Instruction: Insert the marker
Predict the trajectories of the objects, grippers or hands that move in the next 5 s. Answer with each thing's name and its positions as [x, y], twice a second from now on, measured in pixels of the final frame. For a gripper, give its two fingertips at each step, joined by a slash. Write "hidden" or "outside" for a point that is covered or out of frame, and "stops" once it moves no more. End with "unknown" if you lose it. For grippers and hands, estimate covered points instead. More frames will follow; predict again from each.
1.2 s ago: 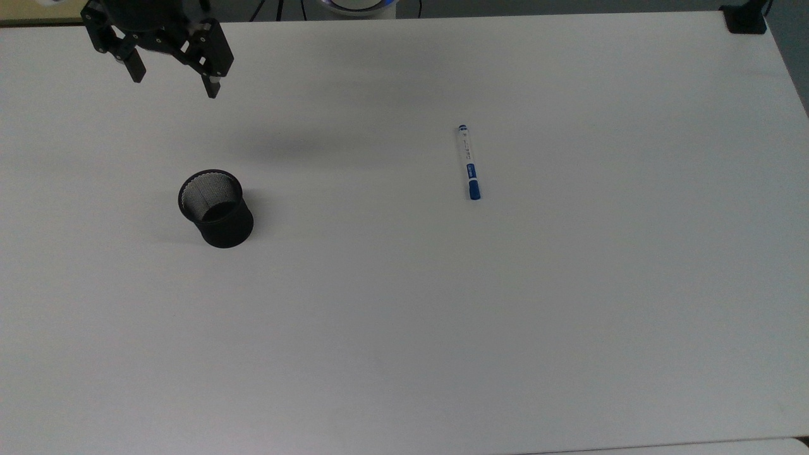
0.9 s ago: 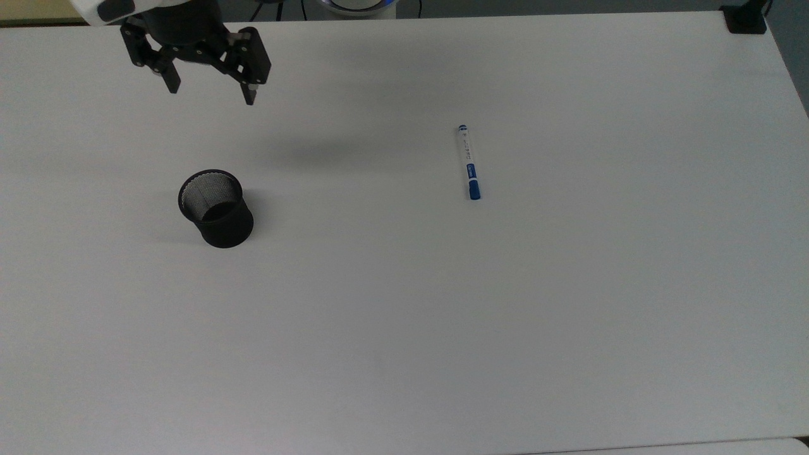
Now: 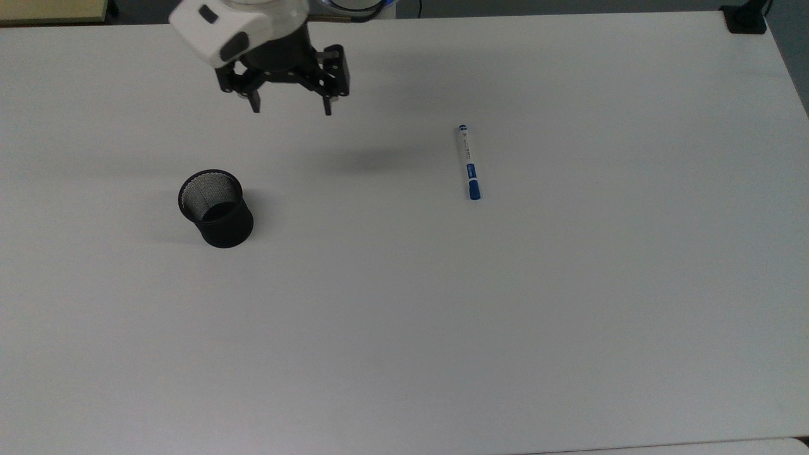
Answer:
blue and white marker: [469, 162] [469, 162] [469, 162] [469, 162] [469, 162] [469, 163] [397, 174] [275, 190] [204, 198] [196, 198] [208, 198]
gripper: [261, 107]/[326, 109] [413, 144]/[462, 136] [453, 171]/[493, 164] [463, 179]/[490, 174] [466, 184]/[484, 181] [470, 185]/[480, 183] [421, 186]/[433, 186] [241, 206]/[255, 208] [172, 212]/[184, 216] [176, 211]/[188, 214] [171, 207]/[201, 215]

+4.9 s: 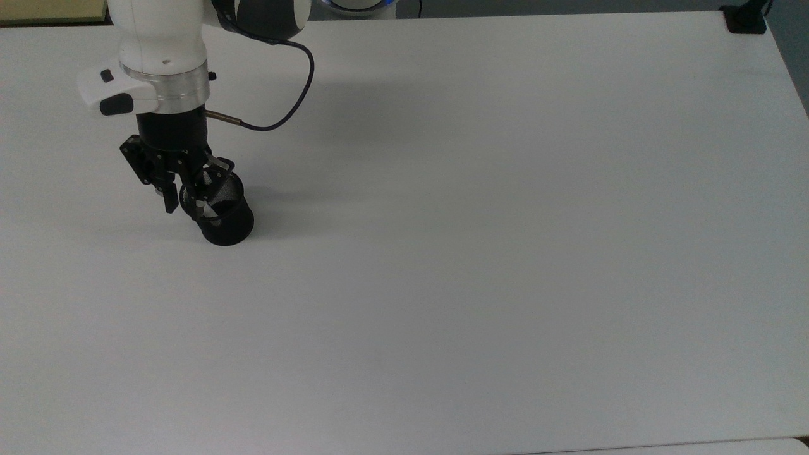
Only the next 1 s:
blue and white marker: [206, 198] [218, 197] [224, 197]
gripper: [175, 209]/[197, 215] [162, 175]/[210, 189] [220, 60]/[286, 70]

